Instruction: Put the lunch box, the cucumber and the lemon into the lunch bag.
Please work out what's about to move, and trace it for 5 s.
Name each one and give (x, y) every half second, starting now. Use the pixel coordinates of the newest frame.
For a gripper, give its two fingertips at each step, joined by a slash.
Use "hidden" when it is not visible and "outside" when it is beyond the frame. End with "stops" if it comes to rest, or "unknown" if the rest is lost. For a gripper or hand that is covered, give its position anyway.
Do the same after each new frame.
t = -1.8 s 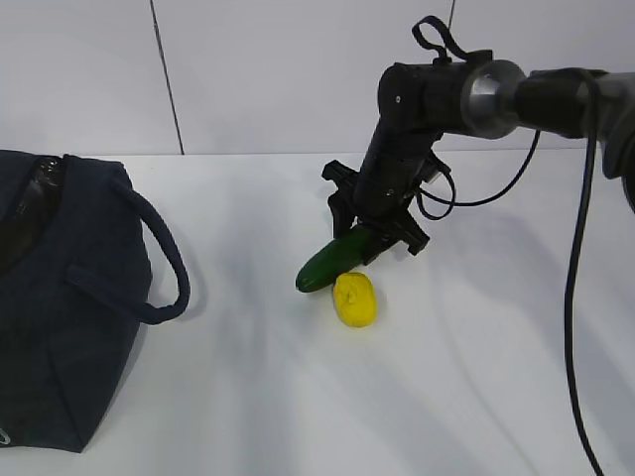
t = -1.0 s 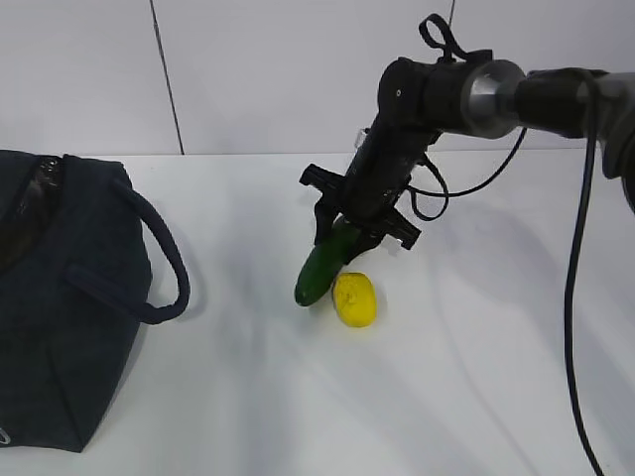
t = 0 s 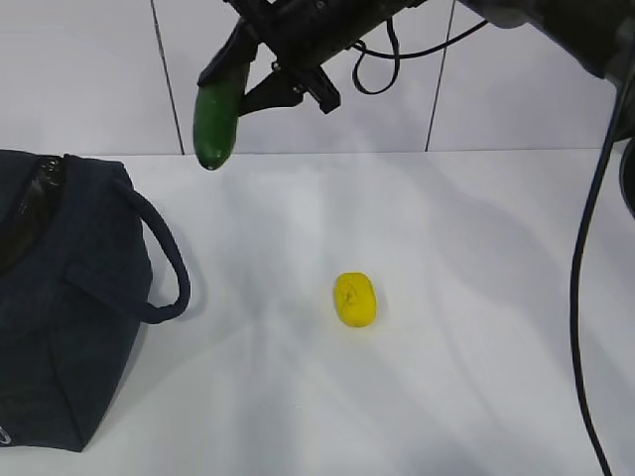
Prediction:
green cucumber: (220, 109) (96, 136) (60, 168) (32, 207) (44, 250) (76, 273) (59, 271) (38, 263) hidden (67, 306) (71, 304)
navy lunch bag: (62, 296) (62, 296) (62, 296) (62, 296) (73, 293) (90, 291) (84, 293) (72, 297) (77, 297) (89, 296) (91, 296)
robot's right gripper: (209, 84)/(235, 108) (87, 101)/(121, 128) (42, 156)/(84, 177) outside/(40, 184) (34, 210)/(72, 229) (56, 243)/(93, 259) (22, 235)/(73, 260) outside/(53, 239) outside/(32, 236) outside/(45, 189) outside/(47, 191)

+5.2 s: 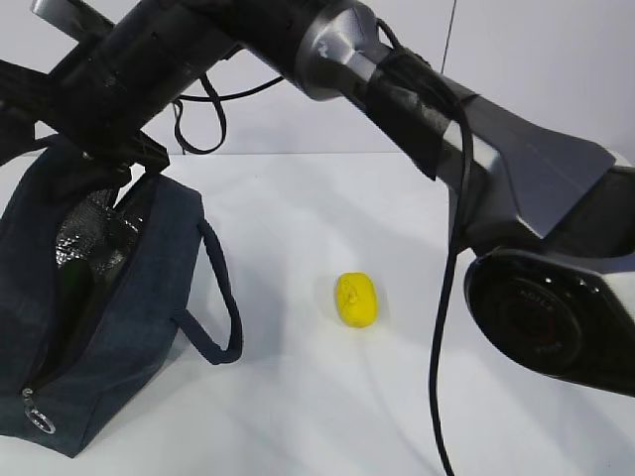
robot's left gripper: outside outside outside outside outside outside outside/(1, 276) outside outside outside outside

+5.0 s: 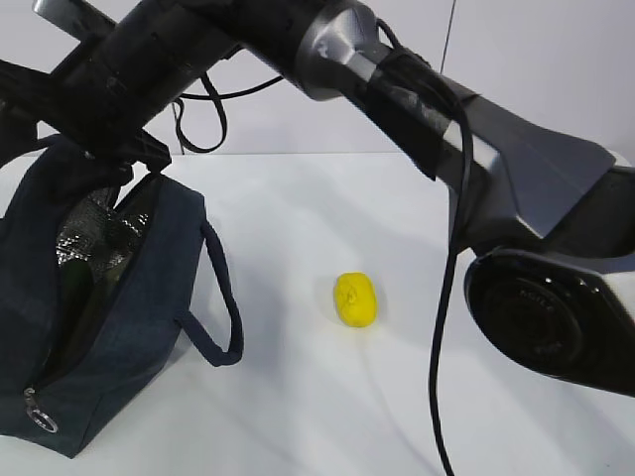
navy lunch bag: (93, 296) (93, 296) (93, 296) (93, 296) (93, 296) (93, 295) (78, 295) (70, 295) stops
robot's left gripper: outside outside/(5, 265) outside/(4, 264) outside/(17, 267) (6, 270)/(7, 270) (5, 271)/(6, 271) outside outside outside stops
robot's right gripper: outside/(50, 188) outside/(50, 189) outside/(50, 189) outside/(50, 188) outside/(51, 188) (23, 129)/(85, 142) (48, 110)/(109, 119) (69, 58)/(126, 53) (157, 68)/(208, 51) (277, 170)/(320, 142) (329, 193)/(374, 182)

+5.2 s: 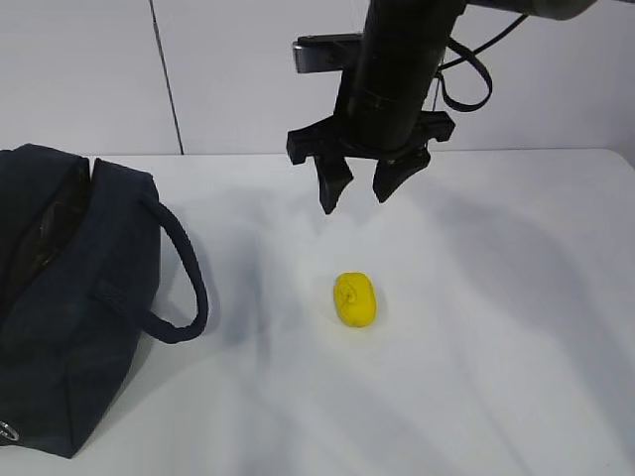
yellow lemon: (355, 299) (355, 299) (355, 299) (355, 299) (355, 299) (355, 300) (288, 240) (201, 223) (114, 207) (69, 202) (63, 215)
robot's right gripper: (329, 205)/(373, 197) (335, 232)/(379, 222) (329, 269)/(373, 259) (330, 290)/(374, 279) (334, 312)/(376, 301) (338, 310)/(369, 302) (266, 243)/(302, 246) (110, 166)/(151, 192) (65, 156)/(105, 182) (45, 182)/(86, 207) (43, 179)/(93, 208)

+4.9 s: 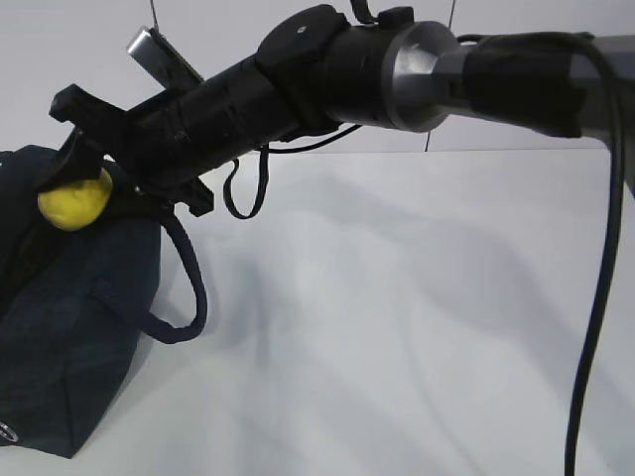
yellow lemon: (74, 197) (5, 302) hidden hidden hidden hidden hidden hidden (105, 311) (158, 300) (211, 288)
navy lunch bag: (70, 295) (70, 295) (70, 295) (70, 295) (70, 295) (75, 295) (86, 295) (97, 295) (124, 290) (177, 278) (230, 265)
pale green lunch box: hidden hidden hidden hidden hidden hidden hidden hidden (153, 275) (205, 259) (258, 244)
robot's left gripper: outside outside outside outside outside outside outside outside (26, 279)/(27, 278) (89, 261)/(90, 261) (139, 280)/(140, 280)
robot's right gripper: (45, 180)/(92, 207) (28, 167)/(96, 209) (63, 154)/(113, 193) (144, 182)/(199, 207) (110, 191)/(169, 214) (104, 228)/(158, 255) (109, 249)/(144, 269) (130, 258)/(131, 259) (211, 174)/(212, 174) (267, 179)/(268, 179) (316, 203)/(317, 203)

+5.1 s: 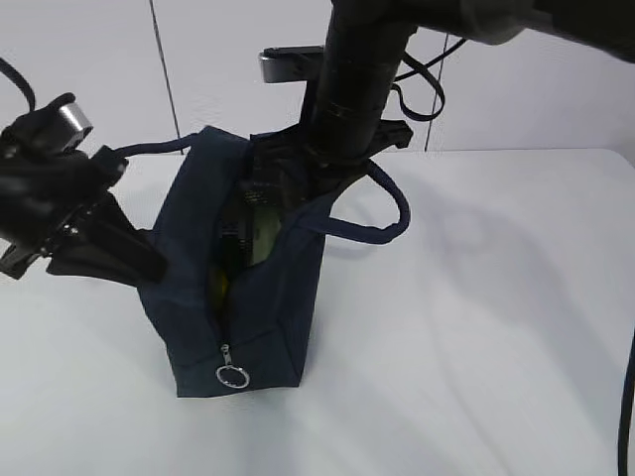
yellow lemon: (219, 287) (230, 272) (231, 269) hidden hidden hidden hidden hidden hidden hidden hidden
navy lunch bag: (238, 263) (248, 250) (252, 248) (265, 247) stops
robot's left gripper: (156, 279)/(156, 279) (166, 253)/(167, 253) (159, 256)/(175, 244) (155, 239)/(181, 218) (125, 235)/(153, 212) (45, 268)/(74, 265) (30, 269)/(59, 268) (11, 251)/(40, 250) outside outside outside
robot's right gripper: (321, 201)/(322, 201) (325, 188)/(326, 188) (319, 186)/(333, 184) (310, 183)/(345, 178) (318, 108)/(357, 105) (320, 33)/(365, 34) outside (504, 112)/(544, 97) (533, 286)/(567, 264) (457, 373)/(486, 344) (368, 372)/(396, 344)

